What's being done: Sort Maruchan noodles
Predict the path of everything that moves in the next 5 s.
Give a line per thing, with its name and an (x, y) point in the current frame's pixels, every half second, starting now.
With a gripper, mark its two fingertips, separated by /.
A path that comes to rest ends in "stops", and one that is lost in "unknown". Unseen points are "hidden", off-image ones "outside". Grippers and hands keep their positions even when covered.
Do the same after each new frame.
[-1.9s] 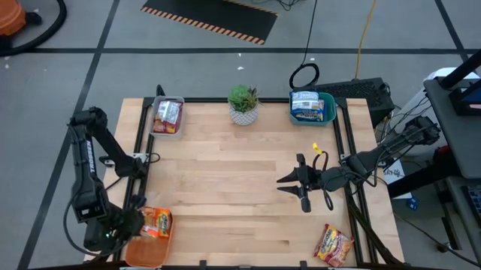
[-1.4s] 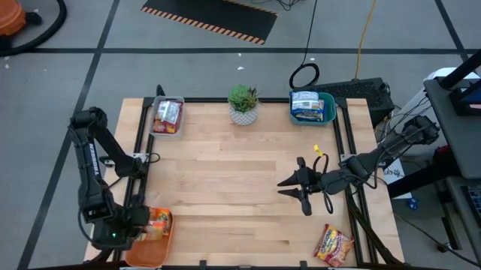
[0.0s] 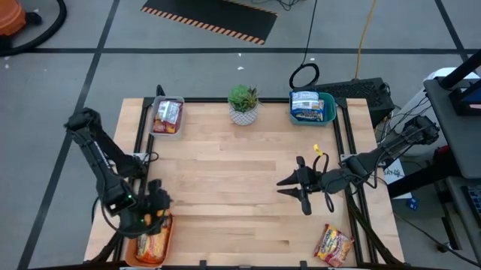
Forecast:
red noodle packet: (333, 245) (333, 245) (333, 245) (333, 245) (333, 245) (333, 245) (333, 245) (333, 245) (333, 245) (332, 246) (321, 241)
robot's left gripper: (173, 202)/(173, 217) (201, 199)/(199, 214) (223, 180)/(222, 196) (234, 175)/(234, 190) (242, 176)/(240, 192) (243, 175)/(240, 191) (243, 174)/(241, 189) (240, 178)/(238, 193) (232, 201)/(228, 216) (227, 210)/(222, 226) (225, 209)/(221, 226)
robot's right gripper: (277, 190)/(277, 185) (277, 190)/(277, 185) (276, 199)/(276, 194) (268, 217)/(267, 211) (271, 233)/(271, 227) (284, 255)/(285, 249) (301, 268)/(302, 263) (310, 268)/(309, 261) (316, 262)/(314, 252) (321, 253)/(320, 245) (315, 244)/(315, 244)

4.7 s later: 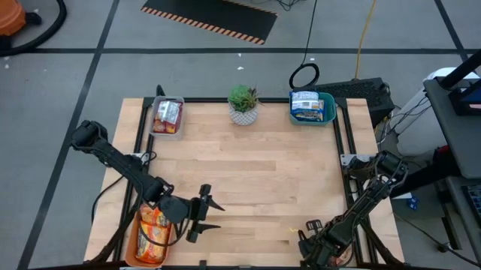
red noodle packet: (331, 246) (313, 235) (287, 214) (266, 190) (259, 178) (258, 180) (257, 180) (254, 175) stops
robot's left gripper: (225, 211)/(220, 227) (225, 209)/(222, 225) (225, 203)/(224, 219) (227, 192)/(228, 207) (230, 179)/(233, 194) (246, 193)/(247, 208) (247, 190)/(250, 204) (242, 174)/(251, 194) (245, 177)/(254, 198) stops
robot's right gripper: (321, 249)/(320, 247) (306, 239)/(306, 239) (278, 205)/(278, 205) (263, 179)/(263, 179) (254, 169)/(254, 169) (253, 171)/(253, 171) (252, 171)/(252, 171) (250, 169)/(250, 169) (251, 172)/(251, 172) (250, 166)/(250, 166) (250, 164)/(250, 164)

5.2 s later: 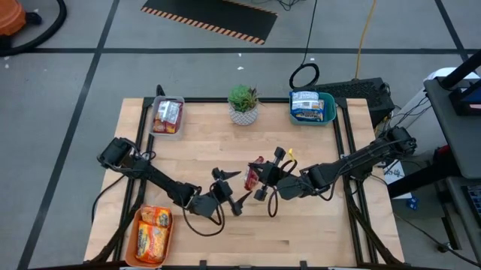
red noodle packet: (253, 174) (252, 174) (251, 175) (251, 176) (250, 175) (242, 170) (228, 163) (211, 150) (182, 124) (174, 119) (171, 115)
robot's left gripper: (241, 173)/(252, 192) (246, 171)/(255, 191) (238, 163)/(250, 181) (243, 165)/(253, 182) (245, 171)/(249, 179) (245, 172)/(249, 179) (245, 178)/(247, 186) (207, 147)/(211, 155) (176, 120)/(182, 126) (172, 117)/(176, 123) (164, 109)/(168, 116)
robot's right gripper: (249, 164)/(249, 164) (247, 168)/(247, 168) (249, 176)/(249, 176) (249, 177)/(249, 177) (249, 177)/(249, 177) (251, 177)/(251, 175) (268, 181)/(270, 176) (275, 186)/(277, 181) stops

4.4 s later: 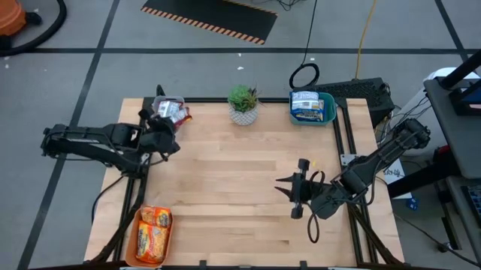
red noodle packet: (175, 120) (172, 115) (169, 111) (167, 108) (170, 109) (169, 109) (167, 111) (166, 113) stops
robot's left gripper: (172, 117)/(176, 124) (168, 111)/(171, 118) (155, 105)/(160, 110) (153, 106)/(159, 110) (158, 110)/(164, 114) (161, 107)/(167, 112) (156, 107)/(162, 111) (156, 109)/(162, 113) (158, 111)/(164, 115) (158, 111)/(166, 116) (158, 112)/(169, 118)

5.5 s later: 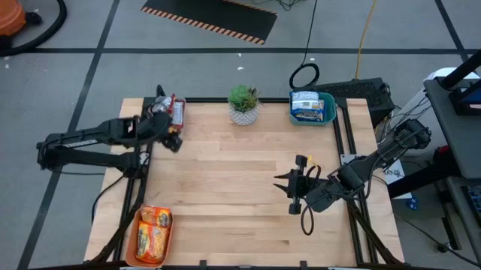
robot's left gripper: (172, 124)/(181, 131) (187, 153)/(187, 153) (193, 169)/(193, 169) (195, 170)/(195, 170) (195, 171)/(195, 171) (194, 172)/(194, 172) (194, 173)/(194, 174) (196, 174)/(196, 175) (193, 174)/(193, 175) (186, 170)/(185, 170) (187, 169)/(187, 169)
robot's right gripper: (274, 184)/(275, 178) (273, 182)/(273, 181) (274, 186)/(274, 186) (283, 189)/(283, 189) (302, 182)/(302, 182) stops

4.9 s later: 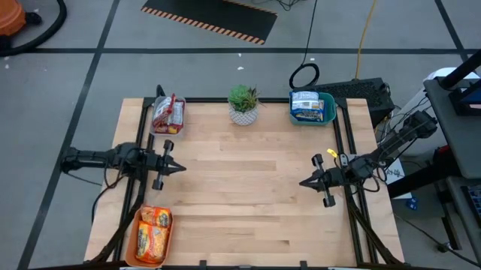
robot's left gripper: (186, 170)/(186, 170) (188, 162)/(188, 162) (189, 152)/(189, 152) stops
robot's right gripper: (300, 185)/(300, 185) (300, 182)/(300, 182) (296, 177)/(296, 177) (296, 182)/(296, 182) (295, 182)/(295, 182) (296, 169)/(296, 169) (298, 164)/(298, 164) (302, 166)/(302, 166) (302, 166)/(302, 166) (300, 161)/(300, 161) (300, 160)/(300, 160)

